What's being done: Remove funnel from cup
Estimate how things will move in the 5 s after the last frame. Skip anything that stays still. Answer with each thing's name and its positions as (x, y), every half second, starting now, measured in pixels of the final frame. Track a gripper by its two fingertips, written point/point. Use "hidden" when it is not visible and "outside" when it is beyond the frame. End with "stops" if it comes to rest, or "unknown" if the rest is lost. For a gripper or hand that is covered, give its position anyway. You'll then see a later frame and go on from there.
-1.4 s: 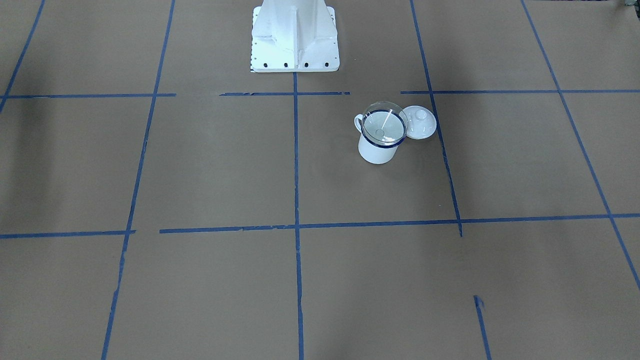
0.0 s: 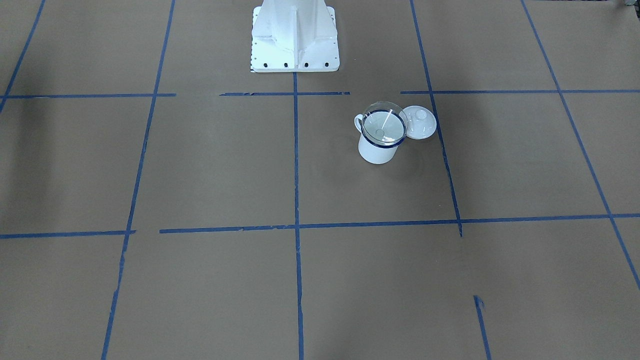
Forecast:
clear plastic funnel: (384, 125) (384, 125) (384, 125) (384, 125) (384, 125) (384, 125) (384, 125) (384, 125) (384, 125) (387, 123) (399, 116)
robot's left gripper: outside outside (549, 139)/(509, 134) (429, 130)/(392, 129) (386, 130)/(353, 134) (374, 136)/(354, 139) (375, 129)/(355, 132) (373, 126)/(353, 129) (373, 127)/(355, 130) (371, 127)/(357, 130) (367, 121)/(366, 122)

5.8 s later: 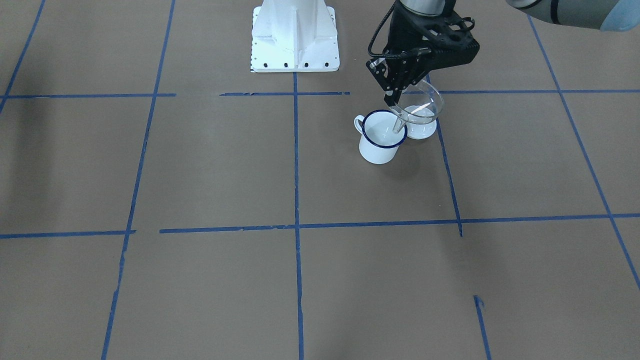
clear plastic funnel: (416, 106) (419, 164) (422, 223) (424, 275) (419, 272) stops
robot's left gripper: (390, 105)/(388, 105) (407, 181)/(406, 182) (426, 260)/(426, 261) (423, 280)/(422, 281) (416, 276)/(416, 278) (415, 260)/(405, 272) (440, 194)/(414, 202) (451, 130)/(413, 132) (439, 103)/(405, 104) (442, 111)/(410, 113) (438, 116)/(410, 118)

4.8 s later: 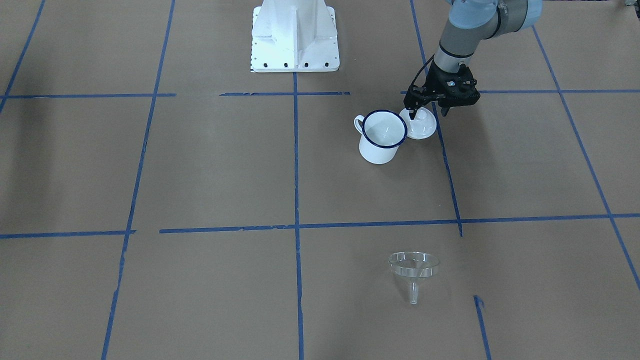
white round lid: (418, 122) (418, 122) (418, 122) (418, 122) (419, 121) (424, 117) (429, 112) (414, 117) (397, 122) (390, 125) (387, 127)
robot's left gripper: (442, 116)/(412, 119) (434, 114)/(407, 116) (428, 115)/(404, 117) (430, 116)/(407, 118) (429, 118)/(409, 119) (423, 118)/(412, 119) (436, 109)/(424, 109) (434, 92)/(420, 93) (404, 112)/(391, 113) (398, 121)/(384, 122) (397, 121)/(383, 122)

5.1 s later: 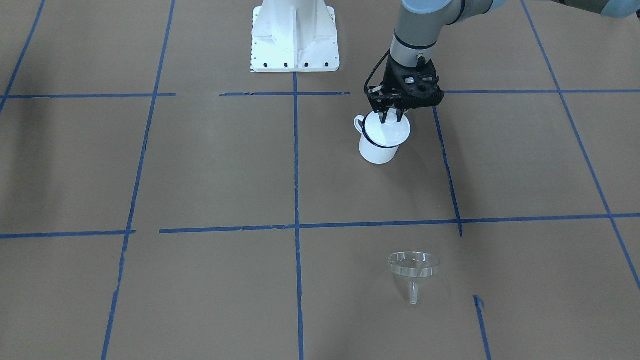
robot's left gripper: (397, 121)/(383, 122) (396, 121)/(383, 122) (392, 118)/(379, 119) (392, 118)/(379, 119) (400, 116)/(373, 118) (413, 115)/(377, 116) (500, 131)/(462, 124) (602, 119)/(565, 118) outside outside outside

